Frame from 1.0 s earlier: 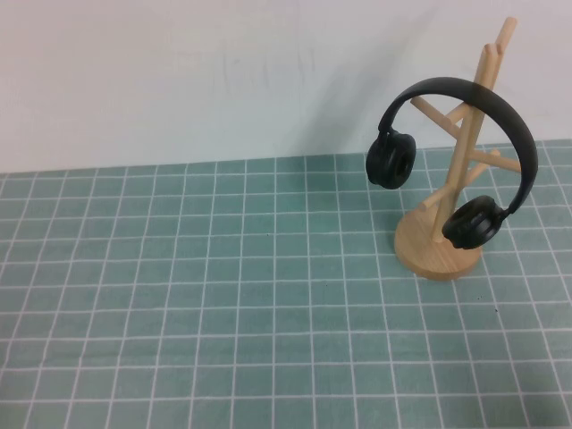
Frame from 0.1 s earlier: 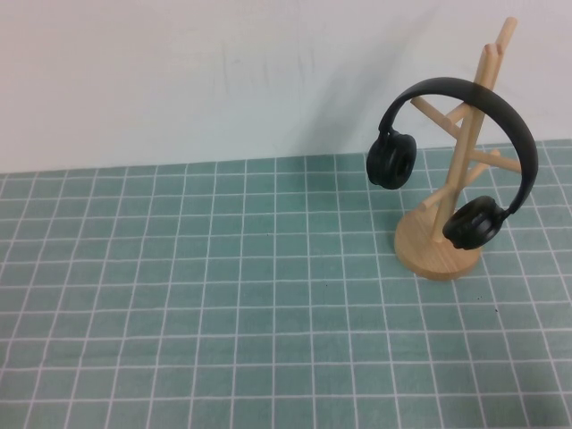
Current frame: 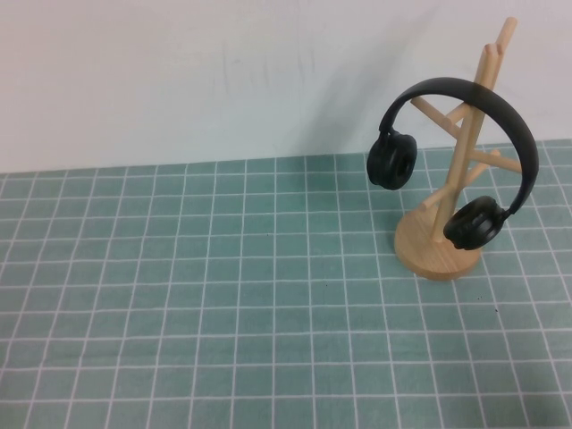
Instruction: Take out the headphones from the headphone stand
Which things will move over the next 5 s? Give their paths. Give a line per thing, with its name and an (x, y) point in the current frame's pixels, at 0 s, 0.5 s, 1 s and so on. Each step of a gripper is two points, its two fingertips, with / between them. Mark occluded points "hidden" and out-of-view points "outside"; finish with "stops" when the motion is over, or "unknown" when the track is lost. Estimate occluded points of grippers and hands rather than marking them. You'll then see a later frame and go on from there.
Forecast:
black headphones: (452, 163) (452, 163) (452, 163) (452, 163) (452, 163) (452, 163) (452, 163) (449, 157) (446, 150) (432, 161) (450, 178)
black robot gripper: outside outside outside outside outside outside (490, 146)/(513, 183) (480, 137)/(504, 154) (470, 129)/(494, 125) (468, 131)/(492, 122) (502, 122)/(525, 111)

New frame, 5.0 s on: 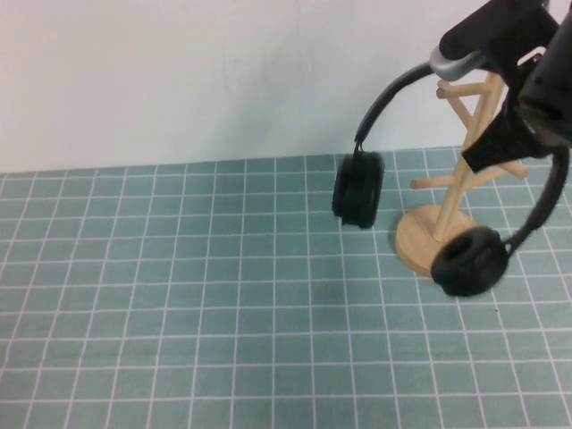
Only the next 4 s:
black headphones: (450, 178) (303, 336) (271, 350) (269, 352) stops
black robot gripper: (502, 122)/(525, 111) (352, 282)/(374, 274) (309, 307)/(332, 302) (343, 300)/(366, 301) (378, 293)/(400, 300) (436, 273)/(459, 290) outside outside outside

